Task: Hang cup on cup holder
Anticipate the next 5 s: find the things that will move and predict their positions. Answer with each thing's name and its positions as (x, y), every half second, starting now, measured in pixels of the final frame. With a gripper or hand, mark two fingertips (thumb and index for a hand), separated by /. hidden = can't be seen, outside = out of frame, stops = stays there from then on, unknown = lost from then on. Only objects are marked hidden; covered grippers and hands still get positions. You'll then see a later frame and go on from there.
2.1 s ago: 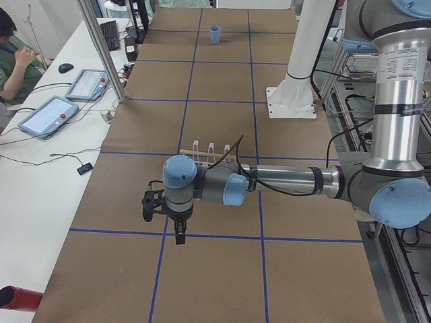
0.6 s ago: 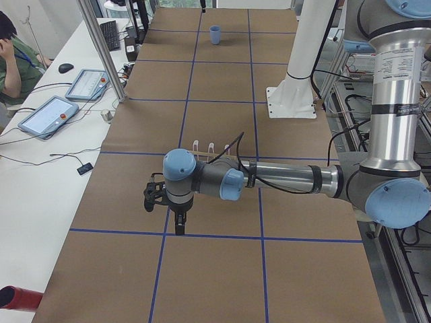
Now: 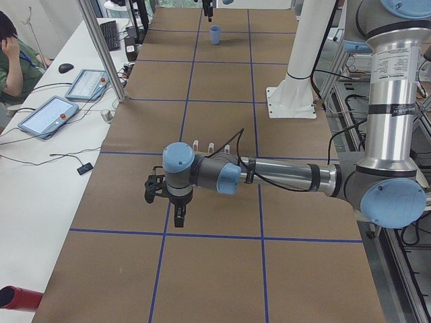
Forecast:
light blue cup: (215, 35) (215, 35) (215, 35) (214, 35) (211, 36) (201, 36) (200, 38) (207, 32) (214, 25) (218, 24) (221, 24)
hand on the left: (4, 42)/(8, 37) (16, 30)/(17, 23) (40, 53)/(45, 55) (46, 59)/(51, 63) (46, 59)/(52, 63) (46, 68)/(51, 67) (38, 89)/(44, 88) stops
robot's left gripper: (180, 224)/(183, 201) (181, 220)/(184, 197) (180, 218)/(184, 195) (180, 213)/(184, 191) (178, 209)/(182, 187) (165, 185)/(171, 164) (156, 139)/(160, 118) (172, 99)/(175, 78) (190, 72)/(191, 50) (204, 54)/(203, 33) (216, 45)/(213, 24)
robot's right gripper: (210, 23)/(206, 18) (214, 29)/(210, 24) (214, 31)/(211, 27) (212, 30)/(212, 30) (210, 31)/(209, 31) (200, 31)/(200, 30) (201, 35)/(201, 35) (206, 36)/(206, 36) (214, 28)/(214, 29) (221, 23)/(221, 24) (228, 24)/(228, 25)

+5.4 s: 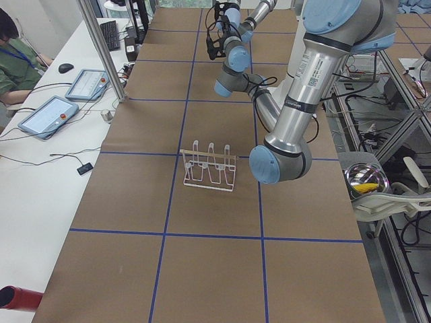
hand on the right: (48, 61)/(52, 64) (48, 61)/(51, 65) (47, 61)/(49, 67) (45, 62)/(47, 68) stops
robot's left gripper: (226, 41)/(223, 21) (233, 40)/(229, 21) (237, 39)/(234, 20) (240, 38)/(237, 19) (242, 36)/(238, 18) (242, 36)/(238, 18) (242, 36)/(238, 18) (242, 37)/(238, 18) (241, 36)/(238, 19) (241, 34)/(238, 20) (235, 32)/(233, 18)
robot's right gripper: (231, 26)/(231, 27) (233, 28)/(233, 29) (233, 29)/(233, 29) (234, 29)/(234, 30) (235, 30)/(235, 30) (236, 30)/(236, 31) (237, 30)/(237, 31) (238, 30)/(237, 31) (238, 29)/(238, 31) (239, 22)/(238, 36) (238, 21)/(237, 39)

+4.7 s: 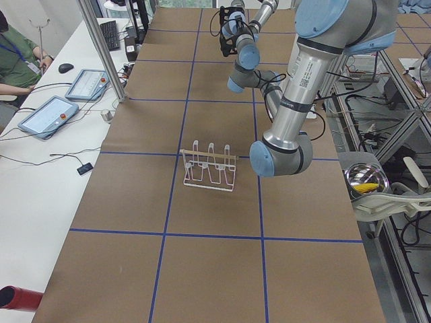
light blue cup: (228, 28) (224, 27) (209, 39) (187, 58) (179, 80) (173, 103) (180, 116) (187, 128) (192, 133) (193, 137) (194, 141)
robot's left gripper: (240, 34)/(238, 19) (232, 33)/(229, 18) (216, 50)/(215, 35) (192, 65)/(192, 49) (178, 90)/(180, 75) (174, 106)/(178, 93) (179, 122)/(184, 111) (187, 129)/(192, 118) (191, 133)/(196, 123) (191, 137)/(195, 127) (192, 142)/(196, 132)
robot's right gripper: (239, 20)/(238, 37) (237, 21)/(235, 39) (214, 19)/(213, 33) (187, 22)/(186, 27) (181, 22)/(182, 18) (191, 26)/(191, 20) (201, 29)/(201, 22) stops

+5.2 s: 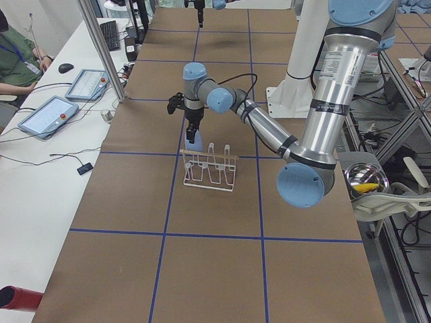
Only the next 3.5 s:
light blue cup: (194, 143) (196, 147) (198, 151) hidden hidden hidden hidden (198, 151)
robot's left gripper: (192, 143)/(196, 133) (191, 142)/(197, 129) (174, 155)/(182, 141) (159, 199)/(168, 180) (164, 225)/(172, 203) (171, 247)/(179, 223) (169, 241)/(176, 218) (172, 235)/(178, 211)
robot's right gripper: (202, 29)/(202, 22) (202, 28)/(202, 22) (201, 26)/(201, 20) (201, 21)/(202, 15) (205, 14)/(208, 9) (210, 11)/(213, 6) (212, 8)/(215, 1) (213, 7)/(215, 1)

